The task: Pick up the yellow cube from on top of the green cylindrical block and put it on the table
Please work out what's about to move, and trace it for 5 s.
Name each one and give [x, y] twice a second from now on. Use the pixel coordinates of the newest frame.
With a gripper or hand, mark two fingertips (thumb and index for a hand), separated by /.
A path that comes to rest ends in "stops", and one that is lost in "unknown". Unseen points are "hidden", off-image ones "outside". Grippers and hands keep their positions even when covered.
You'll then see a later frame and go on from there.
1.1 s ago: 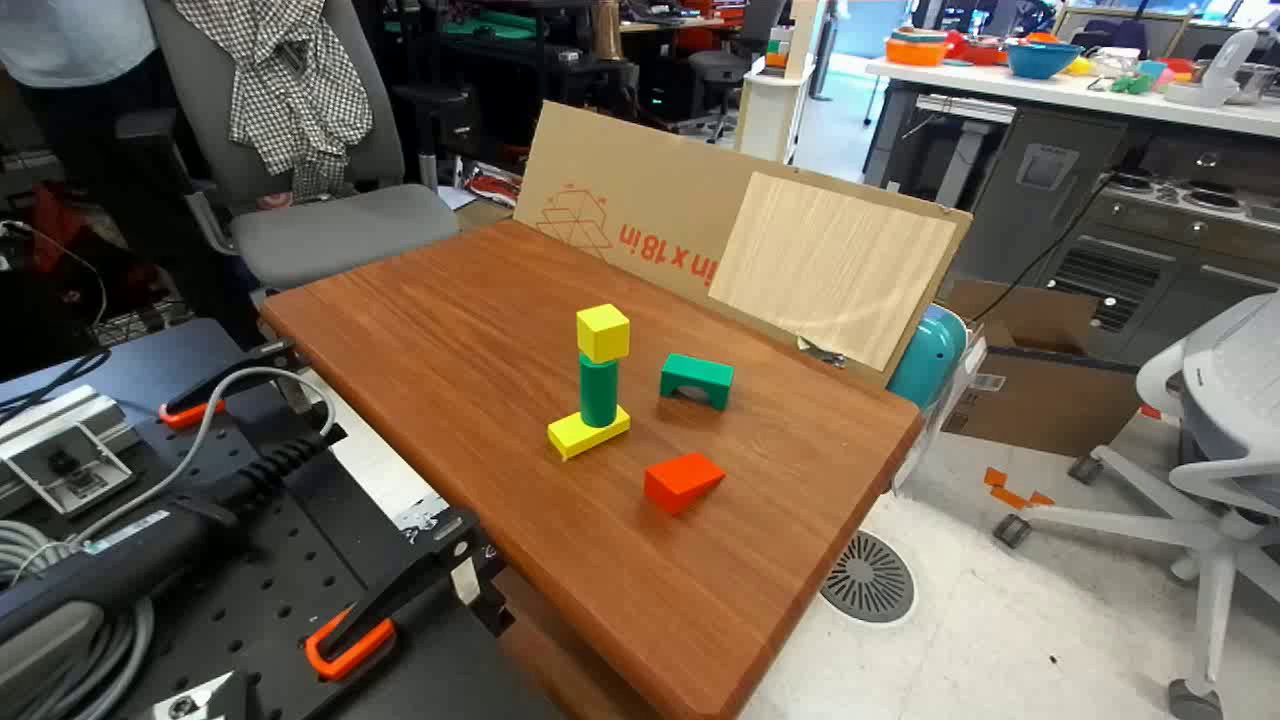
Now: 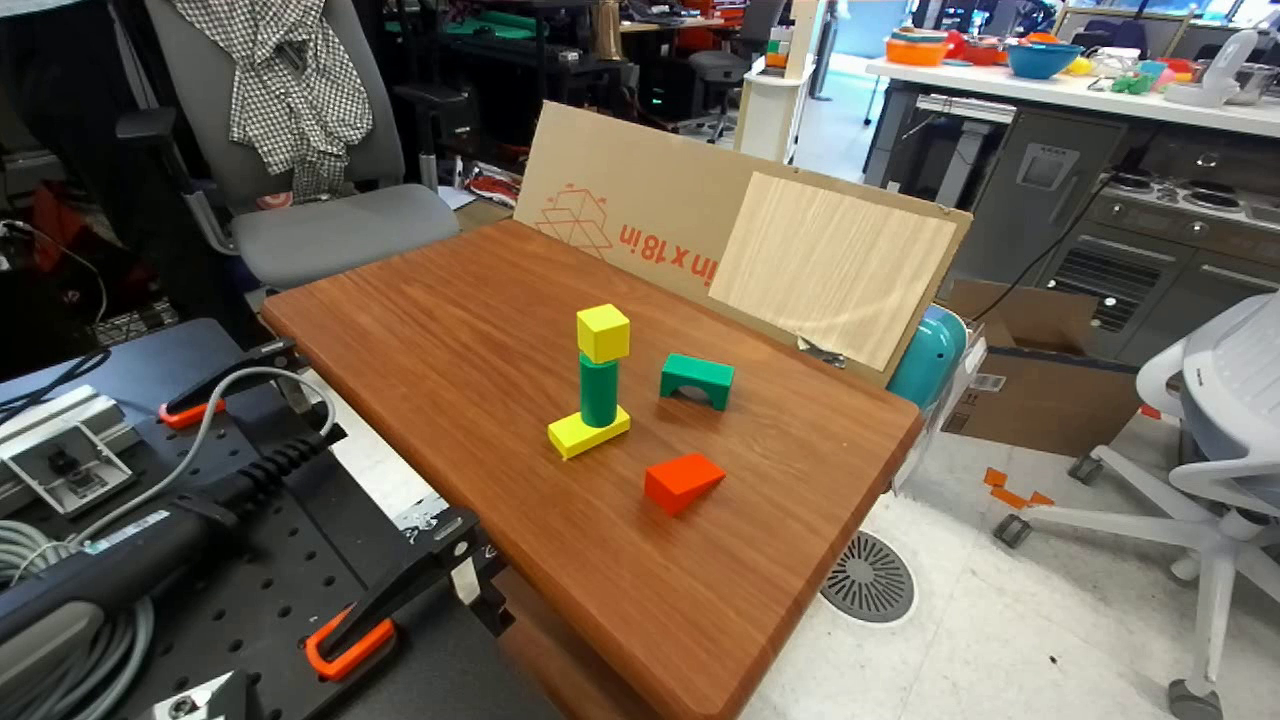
yellow cube: [602, 332] [602, 332] [602, 332] [602, 332] [602, 332] [602, 332] [602, 332] [602, 332] [600, 331] [599, 318] [566, 284]
gripper: outside outside outside [660, 213]/[593, 161] [678, 286]/[617, 236] [646, 289]/[590, 244] [621, 314]/[571, 267] [610, 343]/[563, 293] [594, 360]/[562, 321] [586, 351]/[571, 332] [577, 278]/[558, 264]

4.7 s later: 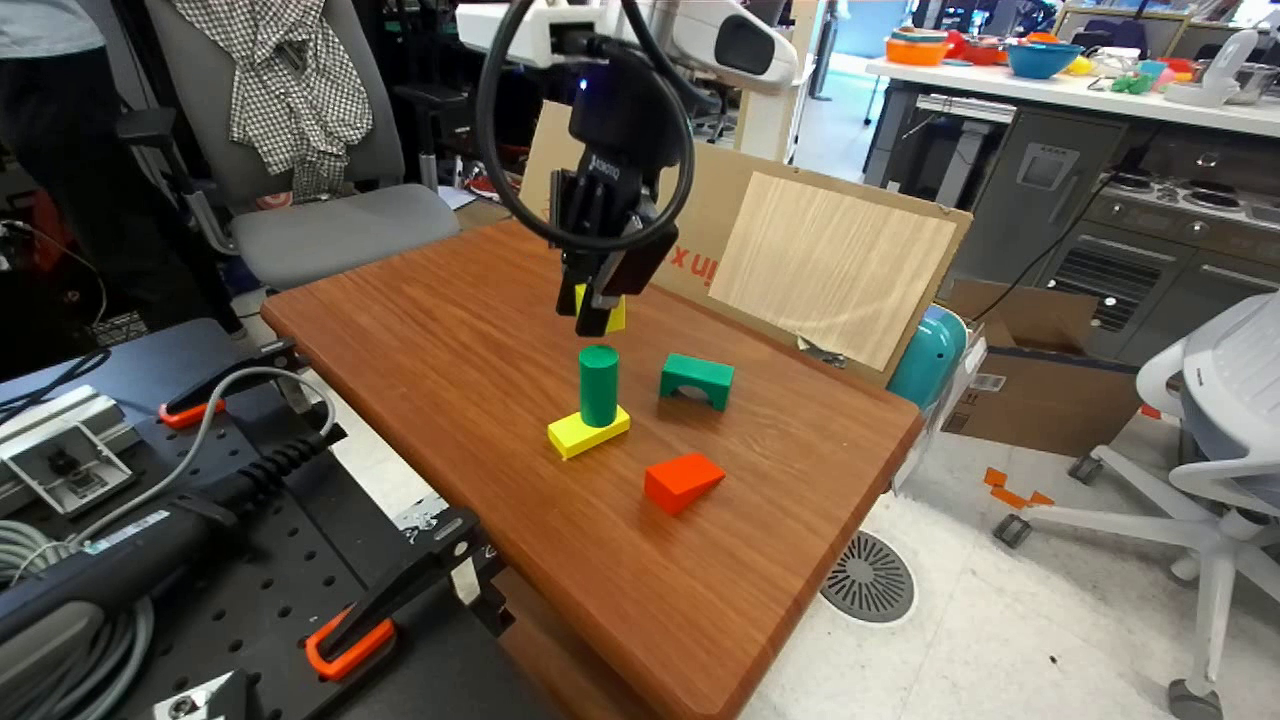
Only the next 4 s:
yellow cube: [600, 308] [535, 263] [471, 218] [450, 270] [449, 322] [465, 341] [474, 344] stops
human hand: outside outside outside outside [42, 138]/[30, 154] [53, 131]/[37, 143] [64, 122]/[46, 133] [74, 113]/[56, 124] [84, 104]/[66, 116]
gripper: [588, 336]/[571, 318] [541, 230]/[520, 219] [468, 228]/[443, 219] [453, 290]/[426, 282] [451, 346]/[423, 338] [471, 363]/[444, 356] [481, 361]/[454, 354] [502, 358]/[439, 342] [571, 299]/[491, 281]

